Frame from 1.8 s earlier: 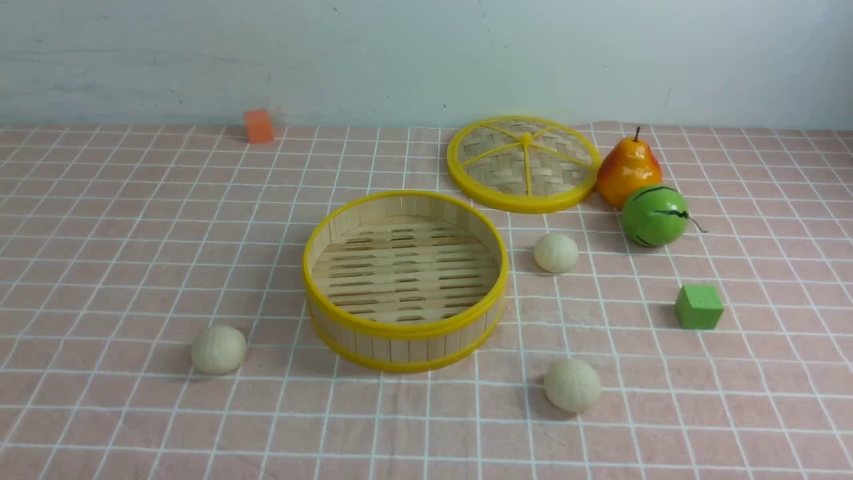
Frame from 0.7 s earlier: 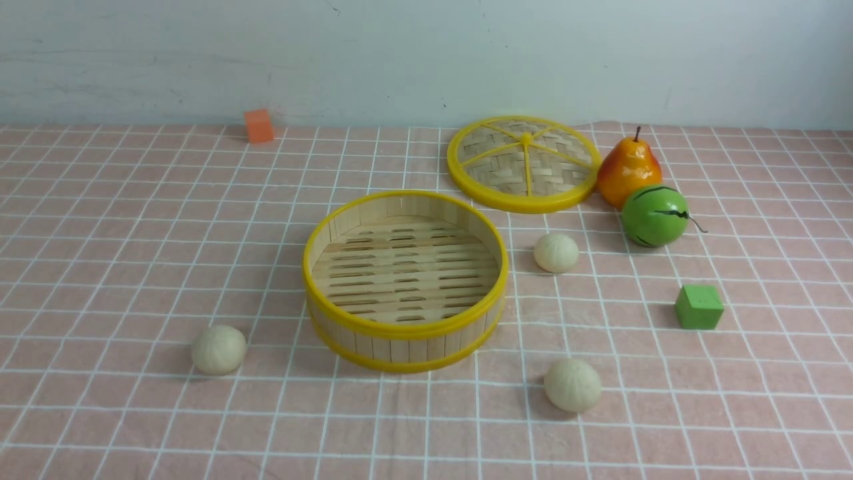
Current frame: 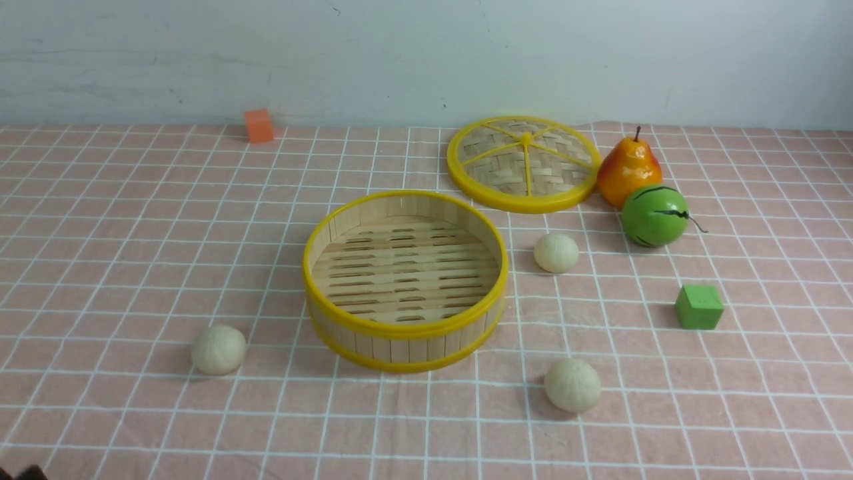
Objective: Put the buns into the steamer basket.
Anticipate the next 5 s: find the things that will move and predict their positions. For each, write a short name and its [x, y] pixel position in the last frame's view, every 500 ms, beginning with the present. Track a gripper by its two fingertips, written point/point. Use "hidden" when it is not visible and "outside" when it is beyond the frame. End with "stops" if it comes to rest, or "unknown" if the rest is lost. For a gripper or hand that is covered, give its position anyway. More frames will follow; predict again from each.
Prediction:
white bun: [219, 349] [219, 349] [219, 349] [219, 349] [223, 349] [219, 349] [218, 349] [239, 337] [294, 308] [349, 279] [360, 273]
white bun: [572, 385] [572, 385] [572, 385] [572, 385] [572, 385] [572, 385] [572, 385] [572, 385] [572, 385] [572, 385] [585, 363]
robot's left gripper: outside outside [55, 189]/[55, 189] [184, 286]/[195, 285] [236, 326]/[243, 327] [256, 212]/[256, 212] [224, 320]/[258, 323] [265, 263]/[265, 263] [361, 260]/[371, 263] [315, 96]/[350, 99] [109, 294]/[110, 294]
robot's right gripper: outside outside outside [791, 381]/[792, 381] [756, 377]/[757, 377] [751, 365]/[753, 365] [751, 366]/[753, 365] [747, 358]/[751, 357] [749, 372]/[757, 369] [590, 359]/[621, 344] [558, 377]/[576, 367]

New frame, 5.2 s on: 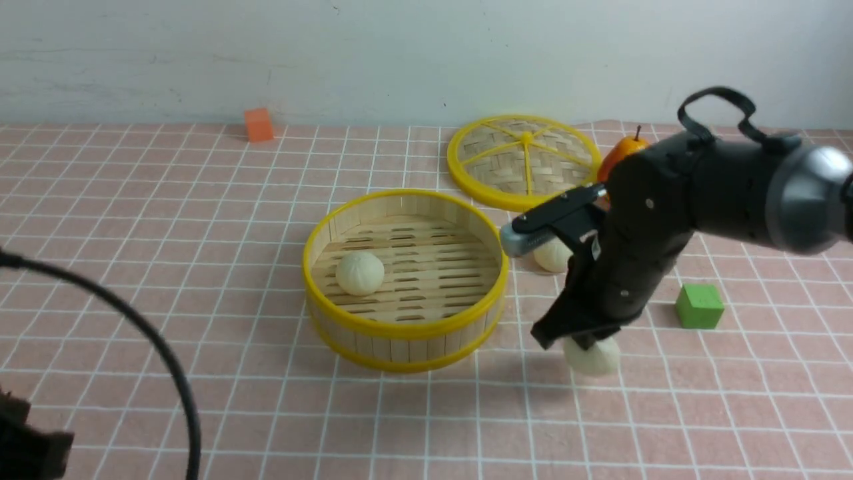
white bun: [592, 352] hidden [441, 277] stops
white bun: [556, 252] [556, 252] [556, 252] [556, 252] [512, 250] [456, 247] [412, 245] stops
robot's left gripper: [23, 406]/[23, 406] [57, 425]/[57, 425] [57, 426]/[57, 427] [61, 420]/[61, 420] [67, 412]/[67, 412] [69, 408]/[71, 408] [69, 409]/[72, 410] outside outside stops
robot's right gripper: [574, 346]/[576, 345] [434, 239]/[436, 236] [433, 249]/[466, 214] [568, 245]/[602, 237] [557, 254]/[572, 251] [478, 172]/[480, 171] [407, 254]/[421, 241] [485, 96]/[519, 67] [765, 118]/[765, 118] [737, 411]/[738, 411] [833, 414]/[834, 414]

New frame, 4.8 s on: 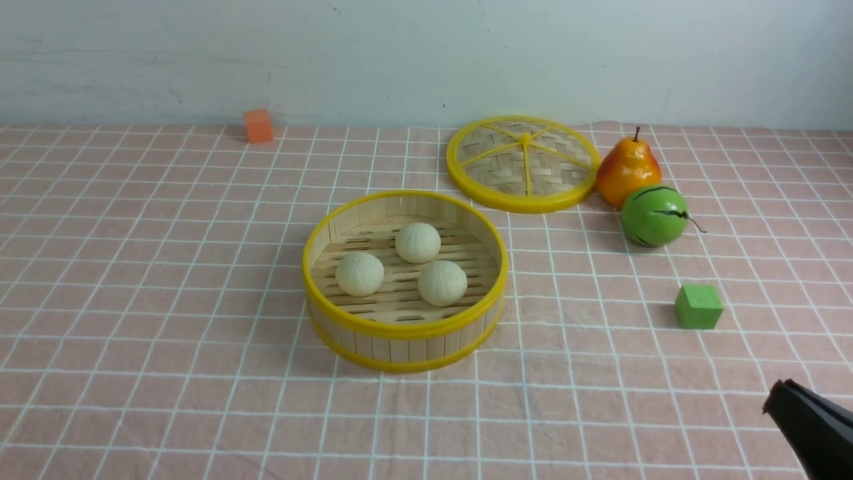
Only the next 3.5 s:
robot's right gripper: [773, 397]/[774, 397] outside outside outside stops

